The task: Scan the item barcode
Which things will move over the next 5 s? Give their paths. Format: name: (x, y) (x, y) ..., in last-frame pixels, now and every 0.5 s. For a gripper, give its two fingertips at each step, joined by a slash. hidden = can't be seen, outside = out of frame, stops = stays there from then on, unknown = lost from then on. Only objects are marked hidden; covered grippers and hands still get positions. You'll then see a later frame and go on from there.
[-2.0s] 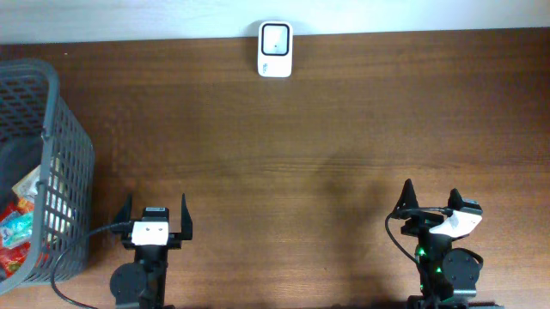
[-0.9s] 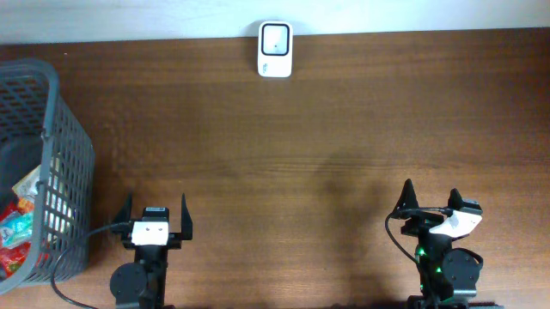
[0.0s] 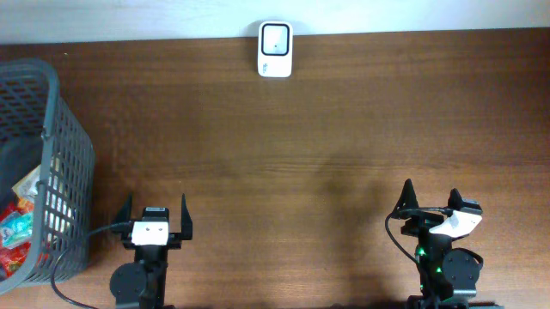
teal tissue pack: (16, 230) (16, 230) (16, 230) (16, 230) (16, 230) (16, 230) (16, 230) hidden (7, 216) hidden (192, 113)
left gripper: (130, 194)/(183, 193) (131, 190)/(187, 190) (115, 118)/(182, 137) outside outside outside (3, 204)/(26, 203) (5, 222)/(29, 220) (0, 212)/(18, 207) outside (193, 101)/(203, 121)

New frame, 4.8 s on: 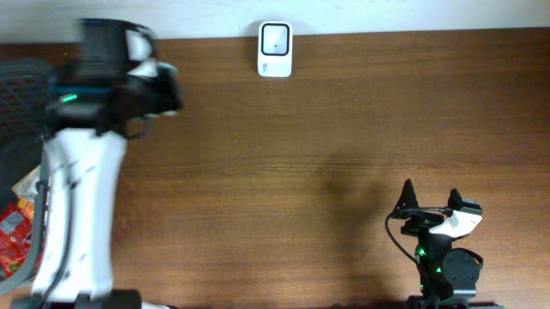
teal tissue pack: (165, 89) (233, 149) (260, 173) stops
cream snack bag: (43, 196) (43, 196) (43, 196) (43, 196) (43, 196) (43, 196) (43, 196) (27, 180) (11, 168) (9, 166) (32, 171)
orange tissue pack: (28, 207) (28, 207) (28, 207) (28, 207) hidden hidden hidden hidden hidden hidden (23, 194)
left gripper: (172, 76)/(174, 103) (226, 140)/(246, 147) (182, 88)/(196, 103) (56, 87)/(68, 98) (5, 133)/(22, 134) (11, 154)/(31, 155) (17, 176)/(40, 176) (14, 163)/(29, 162) outside (2, 146)/(10, 141) (15, 160)/(28, 151)

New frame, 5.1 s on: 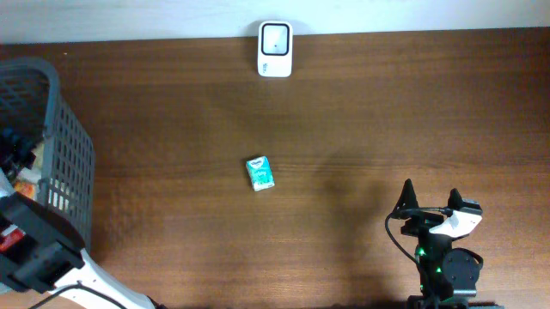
cream snack bag: (41, 173) (48, 176) (48, 176) (48, 177) (28, 158) (18, 126) (176, 108) (192, 128) (208, 149) (219, 164) (219, 164)
left gripper: (21, 167)/(36, 156) (23, 168)/(41, 151) (26, 165)/(43, 144) (29, 174)/(41, 164) (24, 156)/(34, 149) outside (178, 104)/(185, 95) (116, 118)/(128, 109) (54, 131)/(71, 123) outside (1, 163)/(18, 149)

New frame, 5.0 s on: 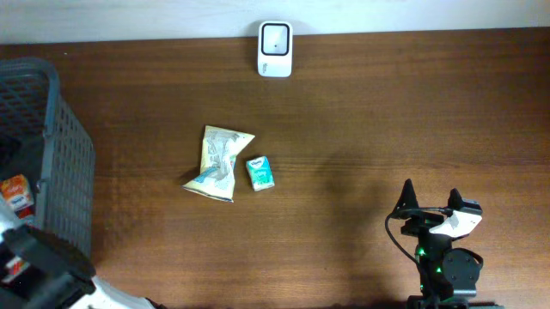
orange tissue pack: (16, 193) (16, 193) hidden hidden hidden hidden (296, 141) (302, 154) stops
left gripper: (0, 161)/(17, 148) (10, 182)/(36, 167) (9, 187)/(34, 178) (45, 185)/(69, 178) (137, 171)/(159, 160) (229, 156)/(249, 141) (285, 151)/(306, 134) (287, 156)/(311, 141) outside outside (10, 216)/(33, 208)

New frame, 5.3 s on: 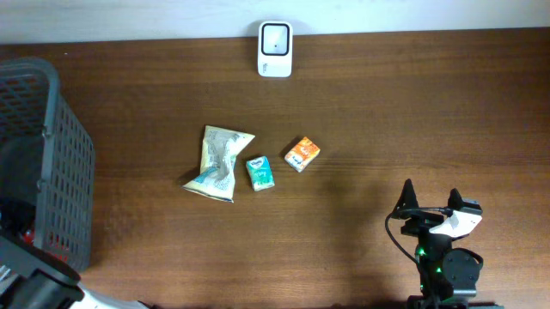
red snack bag: (27, 244) (20, 231) (26, 154) (140, 82) (237, 127) (275, 169) (278, 173) stops
left gripper: (9, 230)/(31, 223) (14, 232)/(26, 225) outside (139, 74)/(140, 66) (245, 113)/(251, 106) (268, 130)/(278, 121) (242, 72)/(241, 46) (149, 70)/(142, 30) (144, 74)/(139, 33) (139, 77)/(136, 36) (138, 77)/(135, 36)
right gripper: (408, 179)/(455, 189) (408, 179)/(455, 189) (408, 179)/(455, 189) (408, 179)/(455, 189) (408, 179)/(455, 189) (408, 179)/(455, 189) (408, 179)/(455, 189) (408, 179)/(455, 189) (371, 173)/(395, 174) (334, 166)/(335, 160) (264, 184)/(261, 177)

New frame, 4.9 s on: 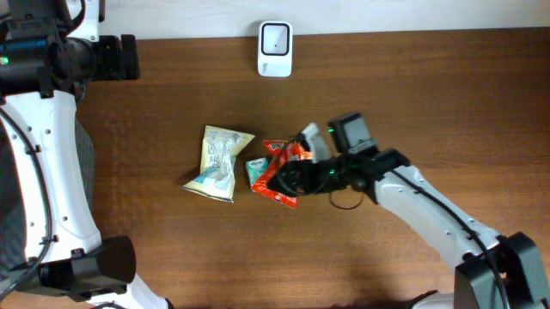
cream snack bag: (219, 164) (219, 164) (219, 164) (219, 164) (225, 167) (246, 171) (260, 164) (273, 167) (256, 204) (270, 188) (299, 131)
red snack bag: (278, 173) (278, 173) (278, 173) (282, 175) (286, 179) (300, 178) stops
right gripper: (270, 188)/(267, 182) (243, 171)/(241, 164) (226, 165)/(223, 157) (215, 169)/(211, 159) (232, 177)/(229, 172) (257, 179)/(253, 173) (271, 169)/(266, 164) (283, 173)/(278, 167) (268, 205)/(262, 201) (278, 193)/(272, 190) (313, 137)/(307, 131)

